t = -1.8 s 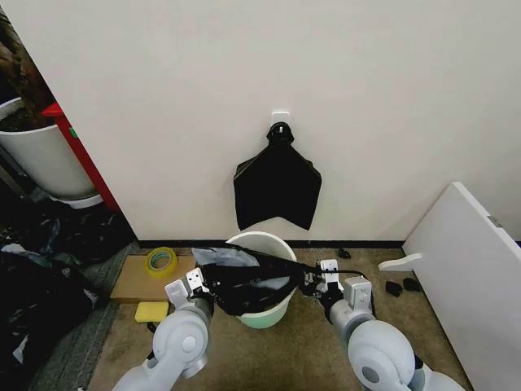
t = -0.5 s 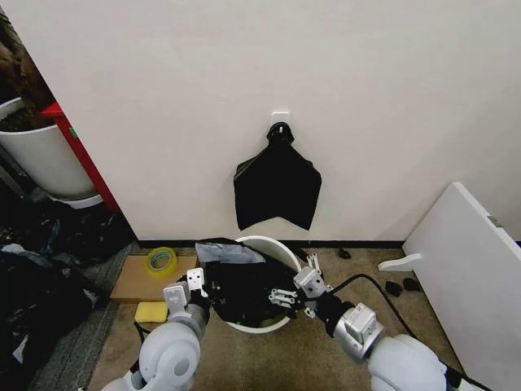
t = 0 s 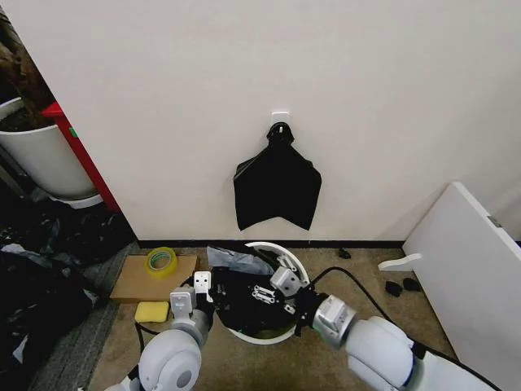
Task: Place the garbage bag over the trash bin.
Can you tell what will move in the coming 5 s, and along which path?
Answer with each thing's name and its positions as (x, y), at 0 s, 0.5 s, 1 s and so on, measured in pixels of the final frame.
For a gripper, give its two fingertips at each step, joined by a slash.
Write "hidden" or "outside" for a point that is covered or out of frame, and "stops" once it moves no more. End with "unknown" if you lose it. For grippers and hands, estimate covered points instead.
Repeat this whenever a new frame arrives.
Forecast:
black garbage bag: (252, 290) (255, 292) (265, 292) (267, 285) (270, 284) (274, 284) (271, 283) stops
pale green trash bin: (261, 293) (261, 295) (264, 304) (265, 305) (268, 301) (271, 297) (268, 295) (265, 292) (264, 293) (266, 295) (264, 291)
robot's left gripper: (222, 280)/(223, 280) (222, 280)/(223, 280) (225, 279)/(226, 279) (228, 273)/(229, 273) (231, 267)/(232, 267) (232, 263)/(233, 263) (223, 268)/(224, 268) (222, 270)/(223, 270) (225, 271)/(226, 271) stops
robot's right gripper: (261, 253)/(244, 274) (246, 259)/(243, 262) (259, 246)/(258, 246) (281, 239)/(281, 239) (300, 249)/(300, 249) (306, 250)/(302, 251) (324, 243)/(307, 246) (322, 242)/(294, 254) (280, 286)/(256, 310) (271, 299)/(263, 306) (270, 299)/(270, 299)

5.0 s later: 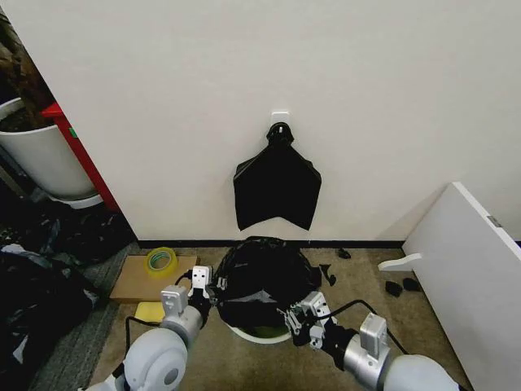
black garbage bag: (267, 283) (260, 281) (260, 272) (265, 273) (259, 273) (245, 263) (257, 277) (269, 291) (272, 295) stops
pale green trash bin: (264, 291) (260, 281) (260, 275) (265, 275) (260, 275) (246, 265) (258, 278) (271, 291) (274, 294) stops
robot's left gripper: (225, 270)/(226, 270) (219, 265)/(220, 265) (217, 259)/(218, 259) (222, 271)/(222, 271) (217, 273)/(218, 273) (206, 263)/(206, 263) (217, 265)/(217, 265) (233, 270)/(234, 270) stops
robot's right gripper: (270, 300)/(270, 300) (266, 335)/(266, 336) (279, 339)/(279, 339) (300, 326)/(300, 326) (301, 317)/(299, 320) (317, 305)/(302, 323) (325, 251)/(304, 259) (325, 241)/(309, 241) (313, 246)/(301, 247) (310, 245)/(308, 246) (310, 245)/(310, 245)

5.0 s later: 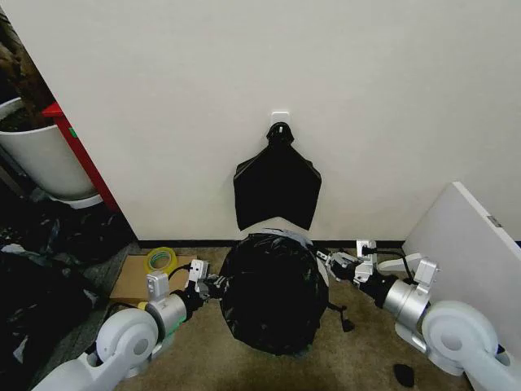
black garbage bag: (274, 293) (278, 295) (281, 298) (272, 286) (263, 275) (282, 279) (300, 277) (299, 284) stops
pale green trash bin: (276, 293) (281, 294) (282, 298) (273, 287) (263, 276) (282, 279) (300, 279) (299, 286) stops
robot's left gripper: (237, 271)/(237, 271) (242, 273)/(242, 273) (244, 271)/(244, 271) (242, 273)/(242, 273) (227, 266)/(227, 266) (243, 261)/(244, 261) (261, 256)/(262, 256) (258, 261)/(259, 261) stops
robot's right gripper: (309, 245)/(309, 245) (312, 241)/(312, 241) (316, 249)/(316, 249) (338, 241)/(330, 242) (350, 235)/(327, 236) (308, 263)/(295, 267) (298, 281)/(298, 281) (281, 277)/(281, 277) (284, 280)/(284, 280) (286, 275)/(286, 275) (285, 287)/(284, 287)

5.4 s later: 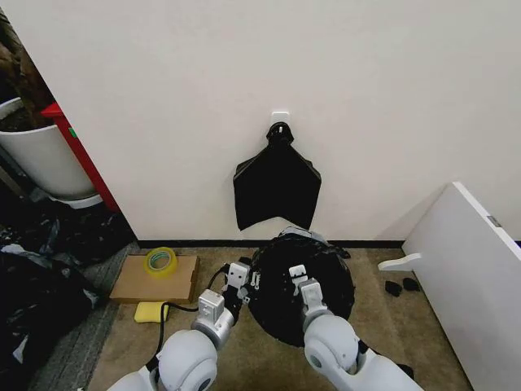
black garbage bag: (301, 288) (306, 295) (303, 292) (300, 290) (297, 288) (303, 298) (303, 298) (304, 301) (295, 299) (284, 295) (273, 291)
pale green trash bin: (301, 289) (306, 296) (303, 294) (300, 291) (297, 289) (303, 299) (303, 299) (304, 302) (295, 300) (284, 295) (273, 291)
robot's left gripper: (260, 260)/(261, 260) (264, 263)/(265, 264) (264, 263)/(265, 263) (261, 261)/(261, 261) (256, 261)/(256, 261) (262, 265)/(263, 265) (263, 265)/(263, 265) (263, 268)/(264, 268) (265, 268)/(265, 268) (250, 263)/(250, 263) (235, 276)/(236, 276)
robot's right gripper: (290, 270)/(289, 270) (289, 276)/(289, 276) (288, 281)/(288, 281) (288, 278)/(288, 278) (284, 265)/(283, 265) (286, 260)/(286, 260) (295, 265)/(295, 265) (286, 273)/(286, 273) (291, 275)/(291, 275) (292, 261)/(284, 264) (336, 251)/(306, 255)

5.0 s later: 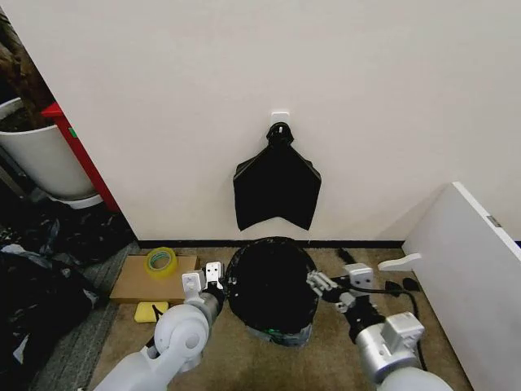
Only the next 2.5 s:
robot's left gripper: (235, 276)/(236, 276) (238, 283)/(239, 283) (234, 282)/(241, 281) (222, 273)/(245, 270) (208, 251)/(243, 256) (169, 278)/(213, 282)
robot's right gripper: (336, 251)/(306, 255) (380, 258)/(340, 255) (375, 260)/(336, 255) (372, 260)/(334, 254) (388, 265)/(347, 260) (394, 274)/(350, 272)

